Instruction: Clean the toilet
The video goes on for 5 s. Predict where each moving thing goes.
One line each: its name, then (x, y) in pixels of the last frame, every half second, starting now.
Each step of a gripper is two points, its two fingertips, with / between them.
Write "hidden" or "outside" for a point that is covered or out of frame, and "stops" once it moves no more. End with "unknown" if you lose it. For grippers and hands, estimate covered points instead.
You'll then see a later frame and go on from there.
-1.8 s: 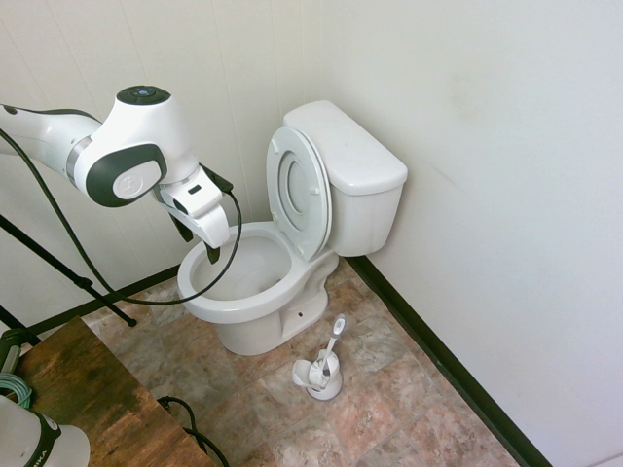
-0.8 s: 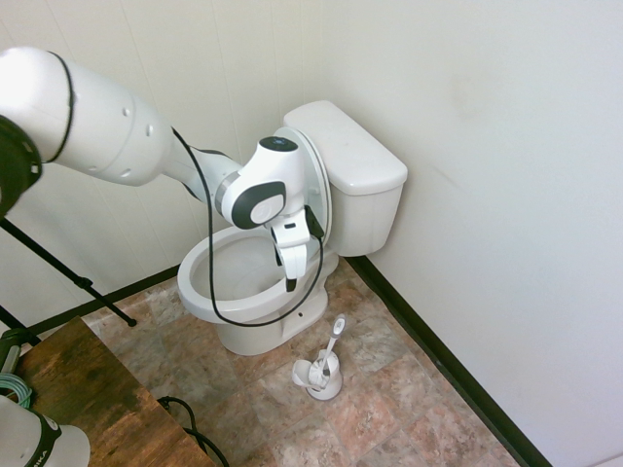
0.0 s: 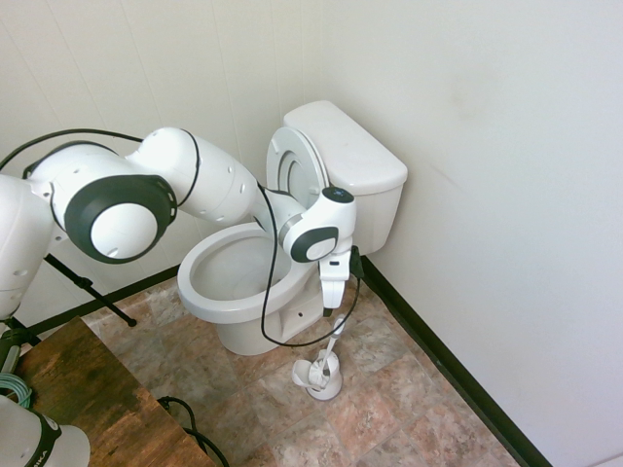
white toilet brush: (327, 352) (327, 352) (327, 352) (327, 352) (327, 352) (327, 353) (328, 354) (326, 355) (321, 358) (314, 360) (305, 344)
robot gripper: (327, 316)/(322, 291) (333, 331)/(332, 306) (335, 335)/(335, 311) (336, 339)/(336, 315) (336, 338)/(336, 317) (337, 337)/(337, 321) (339, 336)/(339, 325) (336, 337)/(336, 330) (326, 343)/(326, 336) (313, 345)/(313, 338) (298, 326)/(298, 319)

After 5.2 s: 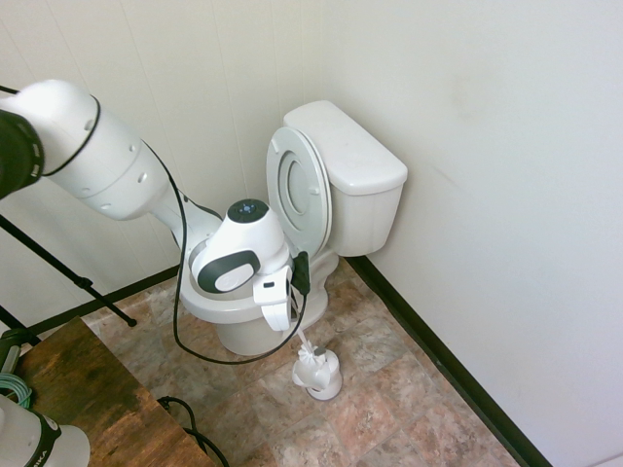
white toilet brush: (303, 334) (289, 290) (252, 252) (234, 244) (255, 245) (259, 250) (253, 256) (243, 261) (233, 267) (241, 267) (256, 265)
robot gripper: (293, 314)/(294, 308) (274, 265)/(277, 262) (233, 225)/(236, 220) (214, 217)/(217, 212) (237, 219)/(240, 215) (242, 227)/(245, 223) (234, 235)/(237, 231) (221, 242)/(224, 238) (208, 250)/(211, 245) (218, 249)/(221, 245) (236, 245)/(239, 241)

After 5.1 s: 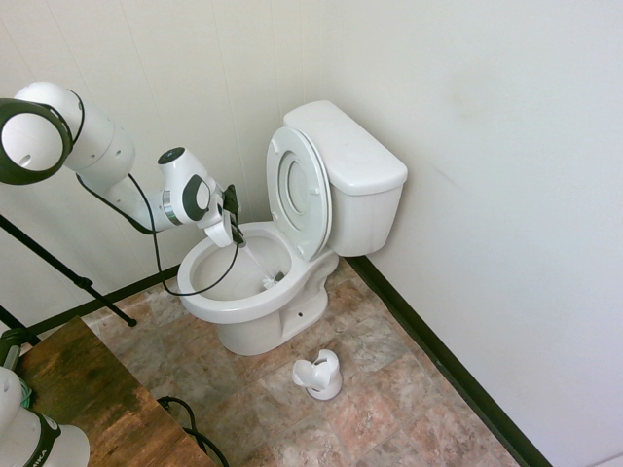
white toilet brush: (260, 265) (250, 256) (248, 263) (234, 258) (242, 254) (256, 249) (275, 289) (291, 315) (305, 331) (309, 339) (312, 348)
robot gripper: (240, 244)/(244, 240) (227, 233)/(231, 229) (225, 239)/(229, 235) (207, 232)/(211, 224) (214, 226)/(217, 217) (228, 221)/(231, 211) (255, 260)/(258, 250) (278, 288)/(280, 279) (298, 306)/(300, 299) (305, 315)/(306, 308) (309, 326)/(310, 319)

